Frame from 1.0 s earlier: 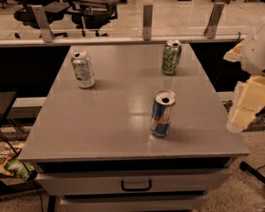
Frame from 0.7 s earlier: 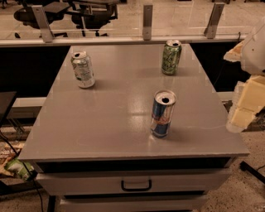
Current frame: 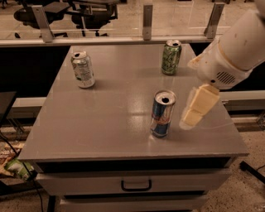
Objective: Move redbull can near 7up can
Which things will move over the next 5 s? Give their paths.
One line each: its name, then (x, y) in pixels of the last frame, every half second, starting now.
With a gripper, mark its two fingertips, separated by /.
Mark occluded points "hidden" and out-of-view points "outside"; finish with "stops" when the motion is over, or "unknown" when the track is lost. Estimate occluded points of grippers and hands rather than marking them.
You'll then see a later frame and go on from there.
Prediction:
blue and silver Red Bull can: (163, 114) (160, 111) (158, 107) (156, 104) (157, 101) (146, 88) (136, 75) (124, 66) (111, 65) (105, 67) (102, 69)
robot gripper: (185, 126)/(192, 94) (173, 121)/(179, 96) (160, 117)/(166, 97) (152, 112)/(157, 97) (150, 105)/(156, 94) (140, 90)/(145, 80) (129, 76)/(134, 67) (117, 66)/(122, 58) (104, 65)/(109, 57) (98, 68)/(103, 59) (95, 70)/(100, 62)

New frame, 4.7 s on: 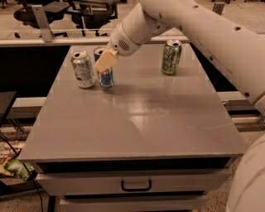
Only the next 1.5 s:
blue and silver Red Bull can: (104, 68) (102, 70) (103, 72) (105, 74)
robot gripper: (96, 68)/(102, 60) (94, 71)/(100, 63) (91, 78)/(99, 62) (89, 84)/(99, 61)

